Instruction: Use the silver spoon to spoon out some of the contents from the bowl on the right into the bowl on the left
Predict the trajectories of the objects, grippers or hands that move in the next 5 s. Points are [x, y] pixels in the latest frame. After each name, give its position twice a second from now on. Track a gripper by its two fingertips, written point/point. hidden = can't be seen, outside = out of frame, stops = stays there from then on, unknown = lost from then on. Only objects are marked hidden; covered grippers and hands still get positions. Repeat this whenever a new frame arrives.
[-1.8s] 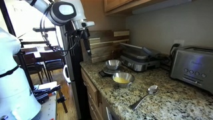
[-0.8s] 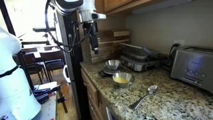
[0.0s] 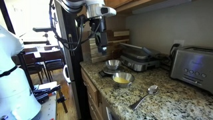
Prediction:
black two-finger gripper: [104, 55]/[100, 52] [112, 64]/[102, 59] [130, 74]/[116, 67] [134, 77]/[120, 69] [137, 81]/[122, 73] [146, 90]/[130, 80] [152, 97]/[135, 87] [155, 101]/[139, 92] [154, 101]/[143, 94] [152, 99]/[146, 95] [150, 99]/[148, 97]

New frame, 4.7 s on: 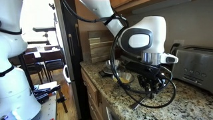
silver spoon: [146, 97] [148, 98] [139, 91] [128, 77] [119, 73] [117, 72] [120, 72] [121, 71] [122, 69] [126, 74] [130, 71]
black two-finger gripper: [151, 99]/[148, 96] [149, 99]/[148, 97] [141, 91]/[140, 90] [132, 78]/[130, 77] [121, 75]/[119, 74] [118, 74]/[117, 74] [121, 75]/[119, 74] [122, 74]/[120, 73] [123, 73]/[121, 73] [126, 77]/[124, 77] [130, 75]/[128, 74]

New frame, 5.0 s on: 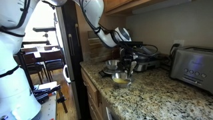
silver spoon: [130, 71] [131, 72] [131, 72] [129, 73] [127, 75] [126, 76] [124, 78] [123, 78] [122, 77] [122, 77] [120, 76]
black two-finger gripper: [130, 75]/[128, 74] [130, 74]/[128, 74] [130, 74]/[128, 74] [129, 77]/[127, 76] [127, 78]/[125, 77] [126, 79]/[124, 79] [125, 80]/[123, 80] [124, 80]/[122, 79] [123, 78]/[121, 78] [123, 77]/[121, 77] [121, 76]/[119, 76]

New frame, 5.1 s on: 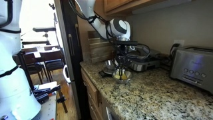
silver spoon: [120, 76] [120, 73] [119, 66] [116, 63] [114, 63] [114, 64] [115, 63] [116, 62] [117, 63] [118, 62] [119, 62]
black two-finger gripper: [121, 76]/[119, 76] [121, 73]/[119, 73] [120, 66]/[118, 66] [117, 64]/[116, 64] [116, 64]/[114, 64] [115, 65]/[113, 65] [116, 63]/[114, 64] [117, 62]/[116, 63] [118, 62]/[117, 63] [120, 61]/[118, 62] [121, 61]/[119, 62]

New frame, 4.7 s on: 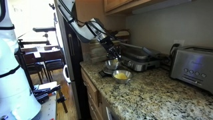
silver spoon: [119, 62] [119, 61] [120, 60] [120, 59] [120, 58] [120, 58] [120, 58] [122, 60] [123, 59] [124, 59] [130, 63]
black two-finger gripper: [120, 61]/[119, 62] [121, 60]/[119, 61] [121, 59]/[120, 60] [121, 57]/[121, 59] [121, 56]/[121, 58] [121, 57]/[120, 58] [121, 58]/[120, 59] [123, 59]/[121, 60] [124, 58]/[122, 59] [125, 57]/[124, 58] [132, 61]/[130, 61]

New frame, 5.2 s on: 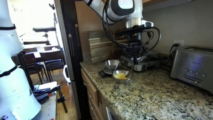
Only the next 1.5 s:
silver spoon: [134, 66] [140, 78] [143, 87] [144, 94]
black two-finger gripper: [137, 64]/[135, 64] [143, 76]/[141, 75] [146, 86]/[144, 85] [147, 93]/[145, 92]

